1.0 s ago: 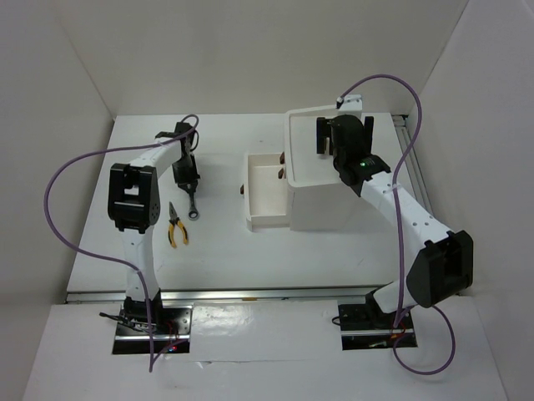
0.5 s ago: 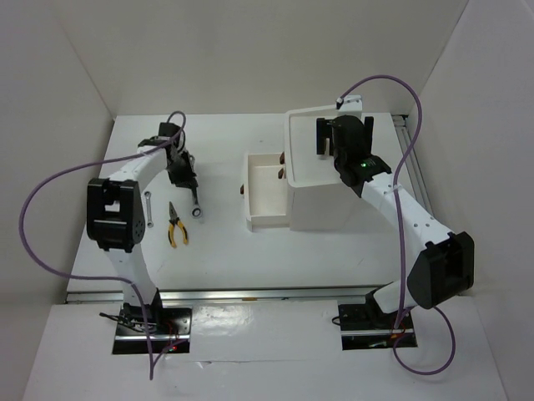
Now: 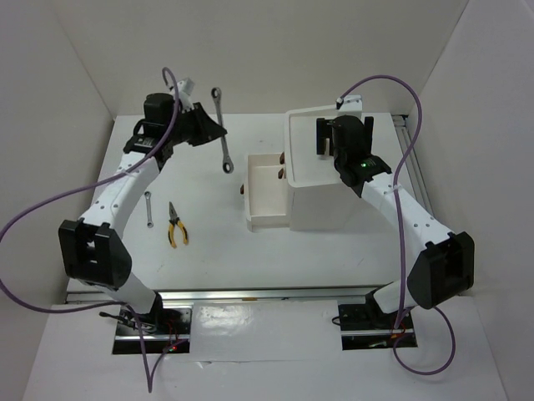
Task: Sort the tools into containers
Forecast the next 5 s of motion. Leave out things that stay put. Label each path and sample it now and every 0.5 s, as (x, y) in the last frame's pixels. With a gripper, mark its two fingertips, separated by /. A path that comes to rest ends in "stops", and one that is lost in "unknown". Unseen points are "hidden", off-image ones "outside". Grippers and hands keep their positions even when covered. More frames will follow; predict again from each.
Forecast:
large silver wrench: (222, 130) (264, 155) (270, 178) (264, 179) (275, 195) stops
small silver wrench: (149, 210) hidden hidden hidden hidden hidden hidden (145, 202) (186, 181) (243, 169) (252, 182)
robot's left gripper: (220, 132)/(225, 131) (263, 156)/(267, 156) (268, 183)/(273, 183) (259, 176)/(265, 177) (246, 173)/(267, 175) (134, 194)/(156, 179) (138, 221)/(158, 207) (147, 213)/(147, 213) (181, 156)/(181, 156) (262, 168)/(267, 166) (222, 174)/(225, 172)

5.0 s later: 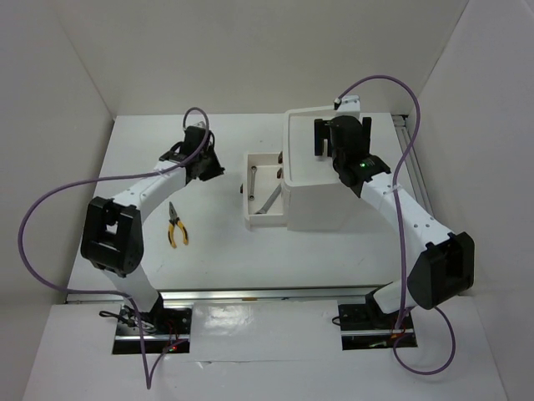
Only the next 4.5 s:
large silver wrench: (275, 195) (279, 195) (285, 195) hidden hidden hidden hidden hidden hidden hidden
small silver wrench: (253, 183) (258, 183) (264, 184) hidden hidden hidden hidden hidden hidden hidden
yellow-handled pliers: (176, 226) (176, 226) (176, 226) (176, 226) (176, 226) (179, 223) (211, 183) (281, 94) (316, 143) (316, 143)
white drawer with brown handle: (268, 190) (273, 190) (288, 190) (303, 190) hidden hidden hidden hidden hidden hidden
white cabinet with tray top: (321, 169) (321, 169) (321, 169) (319, 169) (311, 172) stops
robot's left gripper: (221, 173)/(222, 172) (246, 196)/(246, 196) (280, 198)/(280, 198) (225, 208)/(243, 200) (168, 222)/(185, 209) (183, 233)/(195, 226) (201, 218)/(201, 218) (289, 114)/(290, 114) (306, 146)/(325, 146) (180, 147)/(208, 137)
robot's right gripper: (321, 143)/(352, 141) (321, 143)/(352, 141) (321, 143)/(352, 141) (322, 141)/(353, 141) (315, 152)/(347, 150) (315, 152)/(348, 150) (323, 143)/(357, 141) (351, 129)/(388, 134) (348, 135)/(386, 139) (369, 140)/(408, 146)

